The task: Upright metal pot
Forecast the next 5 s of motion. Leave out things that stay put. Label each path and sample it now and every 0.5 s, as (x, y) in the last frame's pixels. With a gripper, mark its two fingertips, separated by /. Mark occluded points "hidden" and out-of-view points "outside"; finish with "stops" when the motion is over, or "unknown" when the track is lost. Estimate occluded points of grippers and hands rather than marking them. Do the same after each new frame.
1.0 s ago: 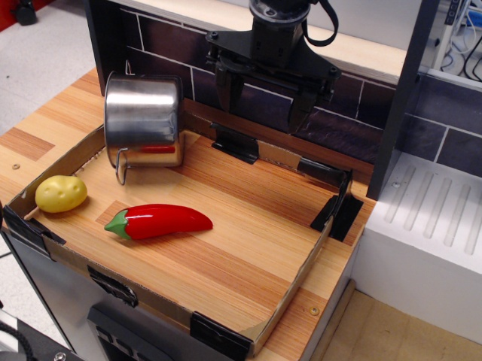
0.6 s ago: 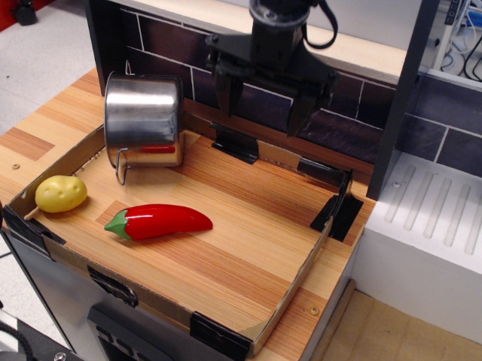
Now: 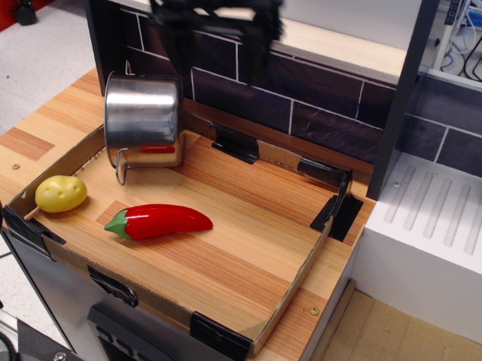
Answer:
metal pot: (144, 122) (144, 122) (144, 122) (144, 122) (144, 122) (144, 122) (141, 132) (142, 133) (140, 138) (148, 128) (158, 112)
black robot gripper: (183, 74)/(254, 84) (127, 63)/(191, 68) (70, 52)/(128, 51) (83, 70)/(138, 70) (100, 78)/(153, 69) (100, 91)/(154, 73) (104, 105)/(160, 85) (114, 109)/(158, 93) (126, 111)/(151, 103) (141, 97)/(162, 96) (157, 78)/(172, 86)

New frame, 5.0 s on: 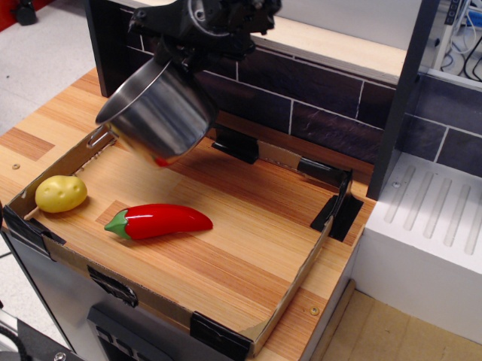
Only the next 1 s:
metal pot: (158, 112) (144, 116) (140, 129)
black robot gripper: (157, 78)/(172, 86) (150, 85)/(165, 93) (153, 100)/(166, 108)

